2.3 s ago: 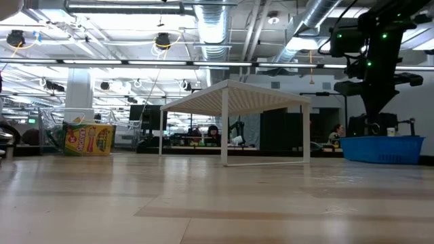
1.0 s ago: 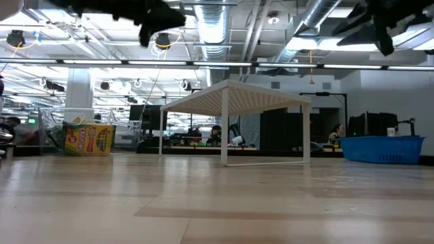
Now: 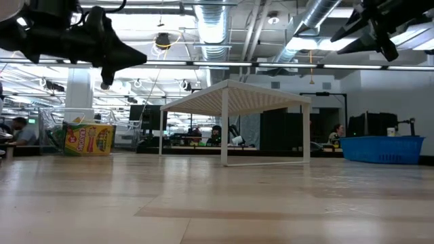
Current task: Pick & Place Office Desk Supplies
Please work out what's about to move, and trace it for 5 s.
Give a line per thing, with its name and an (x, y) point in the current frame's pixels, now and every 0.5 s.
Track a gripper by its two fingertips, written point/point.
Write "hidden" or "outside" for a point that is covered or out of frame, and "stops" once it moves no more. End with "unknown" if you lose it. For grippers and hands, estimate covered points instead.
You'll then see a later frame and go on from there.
robot's left gripper: (147, 59)/(147, 57) (131, 55)/(131, 55) (115, 61)/(115, 61) (114, 71)/(114, 71) (116, 84)/(116, 84) (116, 96)/(116, 96) (116, 100)/(116, 100) (116, 100)/(116, 100) (116, 100)/(116, 100) (116, 100)/(116, 100) (132, 70)/(132, 70)
robot's right gripper: (330, 43)/(336, 53) (331, 45)/(337, 55) (331, 46)/(338, 55) (330, 44)/(337, 54) (343, 28)/(347, 38) (349, 27)/(343, 41) (353, 43)/(342, 55) (347, 57)/(338, 67) (347, 58)/(338, 68) (347, 58)/(338, 69) (345, 55)/(337, 64)

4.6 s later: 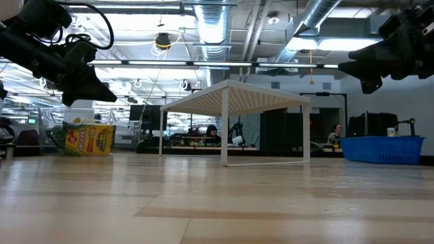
clear plastic bin: (89, 133) (89, 133) (89, 133) (89, 133) (89, 133) (89, 133) (89, 133) (89, 133) (91, 133) (89, 127) (96, 114)
yellow Crayola marker box: (88, 140) (88, 140) (88, 140) (88, 140) (88, 140) (88, 140) (88, 140) (88, 140) (90, 140) (87, 131) (86, 117)
green and yellow crayon box: hidden hidden hidden hidden hidden hidden hidden hidden hidden (91, 142) (98, 127)
robot's left gripper: (116, 100)/(116, 100) (136, 53)/(136, 53) (119, 20)/(119, 20) (143, 59)/(146, 56) (112, 86)/(125, 83) (115, 98)/(127, 95) (124, 118)/(135, 117) (124, 122)/(134, 123) (127, 131)/(132, 131) (125, 121)/(125, 121) (123, 109)/(123, 109)
robot's right gripper: (347, 58)/(338, 69) (345, 44)/(336, 55) outside outside outside outside outside outside outside stops

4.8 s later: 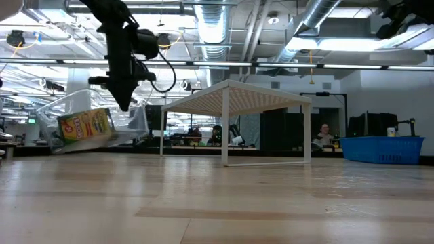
clear plastic bin: (92, 123) (102, 99) (126, 80) (165, 71) (177, 67) (187, 68) (199, 68) (211, 62) (223, 53) (218, 57) (220, 63)
yellow Crayola marker box: (85, 126) (88, 103) (106, 85) (143, 78) (154, 75) (160, 76) (170, 75) (184, 69) (194, 64) (185, 68) (187, 74)
green and yellow crayon box: (92, 139) (106, 110) (130, 89) (165, 82) (178, 78) (186, 77) (199, 74) (216, 69) (230, 63) (224, 70) (224, 79)
robot's left gripper: (124, 110)/(124, 110) (122, 96)/(122, 96) (138, 65)/(138, 65) (176, 61)/(176, 61) (189, 53)/(189, 53) (193, 57)/(193, 57) (194, 60)/(194, 60) (200, 54)/(200, 54) (210, 38)/(210, 38) (211, 42)/(211, 42) (213, 44)/(211, 43)

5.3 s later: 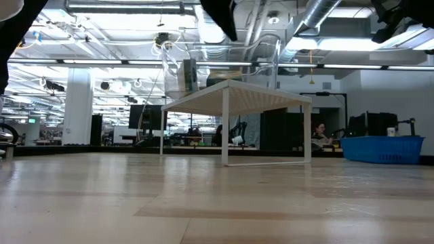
clear plastic bin: (221, 69) (221, 69) (221, 69) (221, 69) (221, 69) (221, 69) (228, 69) (241, 69) stops
yellow Crayola marker box: (188, 78) (188, 78) (188, 78) (188, 78) (188, 78) (188, 78) (194, 78) (204, 78) (199, 77) (195, 77) (195, 77)
green and yellow crayon box: (225, 82) (225, 82) (225, 82) (225, 82) (225, 82) (225, 82) (232, 82) (245, 83) stops
robot's left gripper: (231, 40)/(229, 39) (202, 19)/(206, 17) (159, 19)/(161, 17) (144, 9)/(143, 7) (142, 5)/(140, 4) (148, 1)/outside stops
robot's right gripper: outside outside outside outside (258, 4)/(255, 17) (269, 35)/(265, 43) (274, 44)/(273, 45) (288, 49)/(287, 49) (295, 47)/(293, 47) (294, 34)/(286, 37) (259, 31)/(253, 36)

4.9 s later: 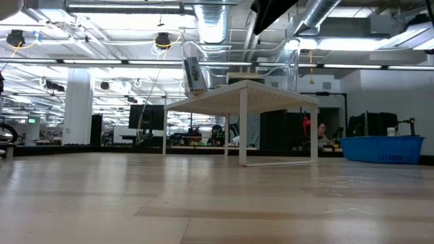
clear plastic bin: (241, 69) (241, 69) (239, 69) (239, 68) (240, 67) (250, 63) (259, 61) stops
yellow Crayola marker box: (195, 77) (195, 77) (193, 77) (194, 75) (197, 72) (213, 67) (228, 67) stops
green and yellow crayon box: (245, 83) (245, 83) (244, 83) (244, 82) (246, 81) (260, 80) (275, 80) stops
robot's left gripper: (147, 1)/outside outside outside stops
robot's right gripper: (264, 28)/(257, 34) (250, 41)/(246, 45) (246, 46)/(244, 48) (243, 59)/(241, 61) (258, 63)/(258, 64) (278, 64)/(278, 64) (295, 64)/(295, 64) (302, 63)/(298, 64) (301, 52)/(291, 56) (300, 40)/(292, 45) (307, 26)/(304, 28)

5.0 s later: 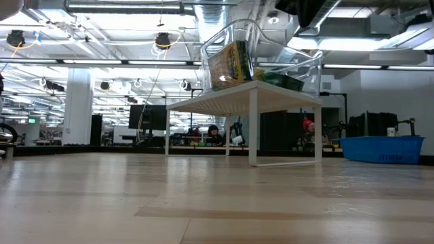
clear plastic bin: (260, 61) (259, 61) (256, 62) (245, 67) (233, 73) (231, 74) (229, 74) (224, 77) stops
yellow Crayola marker box: (230, 66) (230, 66) (229, 67) (216, 72) (204, 77) (202, 78) (200, 79) (193, 81) stops
green and yellow crayon box: (277, 81) (277, 81) (274, 81) (260, 84) (243, 86) (239, 87) (237, 88) (229, 89) stops
robot's right gripper: (307, 26)/(304, 28) (319, 58)/(319, 58) (302, 66)/(302, 66) (283, 65)/(283, 65) (265, 72)/(265, 72) (265, 60)/(265, 60) (255, 69)/(255, 69) (248, 79)/(248, 79) (261, 80)/(261, 80) (262, 79)/(262, 79) (320, 74)/(320, 75)

